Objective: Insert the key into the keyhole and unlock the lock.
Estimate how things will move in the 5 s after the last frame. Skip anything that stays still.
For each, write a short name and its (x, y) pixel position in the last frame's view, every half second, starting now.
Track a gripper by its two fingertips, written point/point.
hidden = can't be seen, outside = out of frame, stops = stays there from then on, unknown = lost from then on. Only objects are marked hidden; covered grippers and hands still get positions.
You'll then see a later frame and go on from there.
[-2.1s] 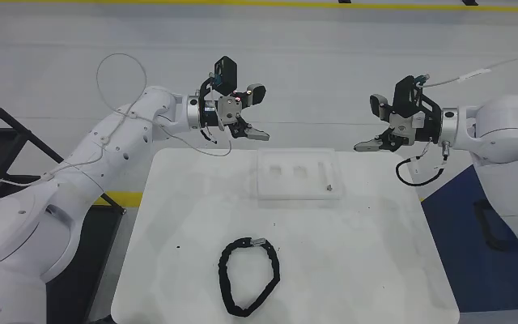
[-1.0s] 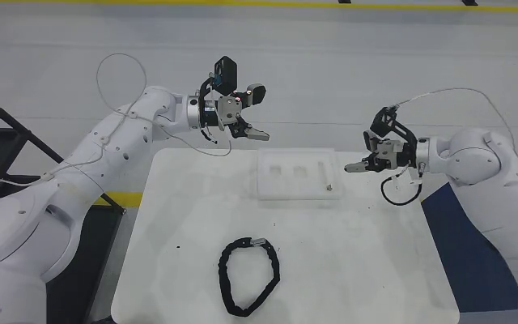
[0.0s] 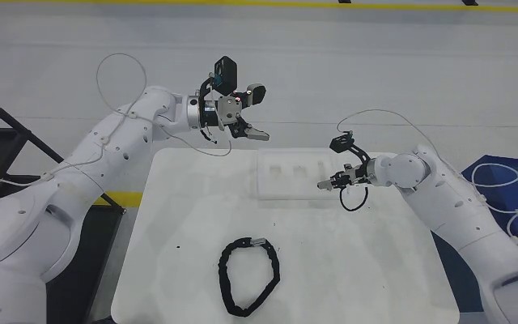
silver key: (329, 188) (329, 188) (329, 188) (329, 188) (329, 188) (329, 188) (330, 185) (332, 179) (329, 173) (339, 167) (355, 163)
robot's right gripper: (317, 187)/(342, 173) (317, 187)/(342, 173) (311, 190)/(341, 179) (314, 194)/(336, 186) (319, 189)/(331, 186) (322, 190)/(328, 189) (327, 187)/(328, 187) (329, 178)/(330, 178) (323, 170)/(324, 170) (337, 163)/(337, 163) (359, 162)/(359, 162)

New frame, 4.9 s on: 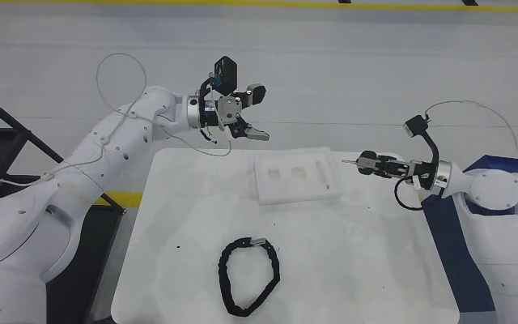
black chain lock: (249, 276) (249, 276) (249, 276) (249, 276) (249, 276) (249, 276) (249, 276) (249, 276) (249, 275) (248, 271) (253, 266)
robot's left gripper: (265, 89)/(270, 138) (265, 89)/(270, 138) (262, 113)/(269, 159) (267, 172)/(260, 219) (264, 196)/(253, 241) (264, 197)/(253, 242) (254, 212)/(250, 257) (255, 219)/(252, 266) (257, 223)/(256, 259) (258, 231)/(258, 233) (268, 227)/(268, 229)

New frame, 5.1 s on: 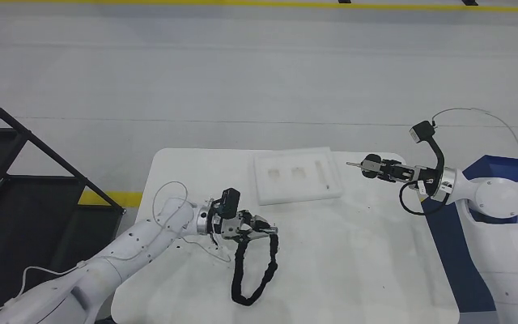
silver key: (359, 165) (343, 189) (339, 196) (337, 206) (327, 228) (321, 232) (320, 229) (322, 223) (323, 217) (327, 211) (330, 209)
black chain lock: (254, 265) (280, 239) (296, 225) (293, 225) (294, 233) (304, 237) (308, 241) (305, 239) (301, 237) (300, 233) (300, 227)
robot's left gripper: (271, 227)/(271, 229) (293, 210)/(293, 212) (309, 206)/(308, 208) (304, 206)/(304, 208) (312, 214)/(311, 216) (318, 218)/(317, 220) (321, 222)/(321, 224) (310, 214)/(310, 216) (310, 215)/(310, 217) (310, 212)/(310, 214) (311, 204)/(311, 206)
robot's right gripper: (360, 163)/(360, 163) (342, 189)/(342, 189) (339, 193)/(339, 192) (339, 204)/(339, 204) (324, 227)/(324, 226) (319, 230)/(320, 230) (316, 236)/(316, 236) (325, 220)/(325, 220) (322, 216)/(322, 215) (326, 206)/(327, 206) (326, 206)/(327, 205)

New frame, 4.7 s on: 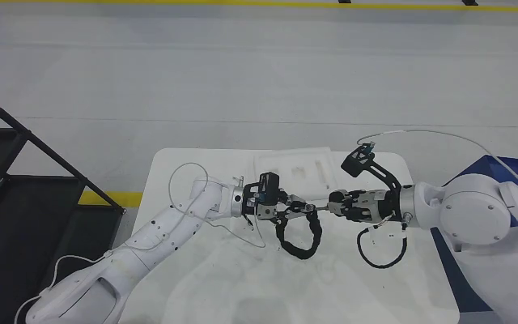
silver key: (328, 208) (332, 209) (334, 209) (333, 207) (332, 207) (330, 208) (327, 209) (324, 208) (323, 204) (327, 195) (330, 192)
black chain lock: (299, 231) (300, 225) (302, 220) (305, 220) (305, 220) (304, 221) (304, 221) (305, 221) (304, 220) (303, 218) (303, 222)
robot's left gripper: (309, 206)/(309, 208) (312, 203)/(313, 205) (318, 205)/(318, 207) (321, 204)/(321, 206) (320, 204)/(320, 206) (319, 205)/(319, 207) (320, 206)/(320, 208) (322, 208)/(322, 210) (320, 207)/(320, 209) (317, 198)/(317, 200) (321, 202)/(321, 204)
robot's right gripper: (326, 206)/(327, 206) (329, 210)/(330, 209) (332, 206)/(333, 205) (329, 206)/(330, 205) (328, 207)/(329, 206) (327, 208)/(328, 207) (326, 208)/(327, 207) (323, 207)/(324, 207) (307, 208)/(334, 181) (328, 231)/(345, 170) (329, 241)/(343, 180)

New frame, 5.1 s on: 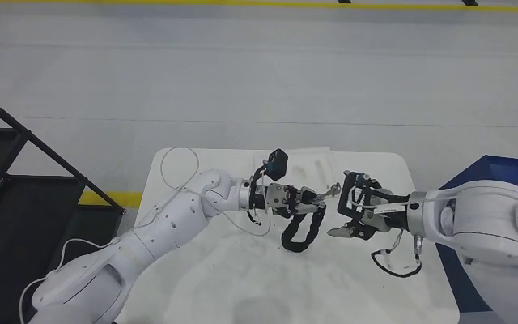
silver key: (331, 192) (329, 194) (330, 196) (333, 200) (334, 208) (334, 209) (334, 210) (330, 213) (320, 219) (310, 225) (308, 226)
black chain lock: (303, 224) (304, 224) (305, 224) (307, 228) (307, 231) (310, 235) (313, 240) (313, 243) (307, 243) (302, 244) (301, 245)
robot's left gripper: (320, 202)/(320, 203) (321, 203)/(321, 204) (323, 205)/(323, 207) (324, 211)/(324, 212) (325, 214)/(325, 216) (326, 216)/(326, 217) (326, 216)/(326, 217) (320, 217)/(320, 218) (298, 228)/(298, 229) (294, 193)/(297, 229) (278, 122)/(286, 166)
robot's right gripper: (330, 239)/(344, 177) (327, 244)/(336, 181) (330, 243)/(337, 179) (339, 230)/(337, 179) (334, 213)/(333, 203) (333, 209)/(333, 207) (331, 211)/(331, 210) (336, 218)/(344, 189) (340, 238)/(354, 184) (335, 235)/(345, 184) (344, 195)/(349, 145)

